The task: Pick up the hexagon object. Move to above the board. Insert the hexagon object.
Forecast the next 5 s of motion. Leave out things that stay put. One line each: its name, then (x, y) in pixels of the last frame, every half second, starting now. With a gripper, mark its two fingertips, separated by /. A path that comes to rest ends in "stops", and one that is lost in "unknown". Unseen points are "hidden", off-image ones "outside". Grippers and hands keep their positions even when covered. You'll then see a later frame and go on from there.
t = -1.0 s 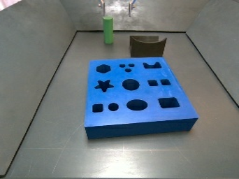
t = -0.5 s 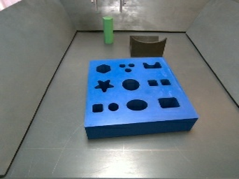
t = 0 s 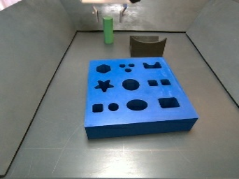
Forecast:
green hexagonal peg: (108, 30) (103, 30) (103, 30) (103, 30) (104, 24) (103, 9) (103, 3) hidden hidden hidden hidden
gripper: (120, 23)/(100, 23) (109, 27)/(100, 27) (110, 27)/(101, 27) (108, 27)/(100, 27) (109, 19)/(100, 20) (108, 5)/(99, 6) outside outside outside outside outside

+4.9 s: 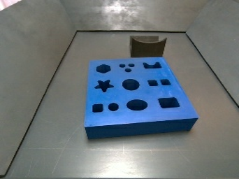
green hexagonal peg: hidden hidden hidden (110, 4) (109, 17) (109, 29) (108, 41) (105, 48) (104, 50) (102, 51) (101, 55)
gripper: outside outside outside outside outside (121, 19)/(104, 20) (119, 39)/(104, 40) (115, 43)/(100, 44) (111, 46)/(97, 47) (110, 47)/(96, 48) (109, 51)/(95, 51)

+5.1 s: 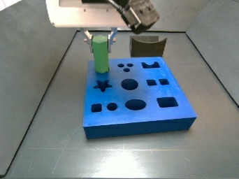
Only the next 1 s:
green hexagonal peg: (101, 56) (101, 62) (102, 66)
gripper: (109, 52)/(95, 52) (109, 60)/(96, 60) (110, 64)/(97, 64)

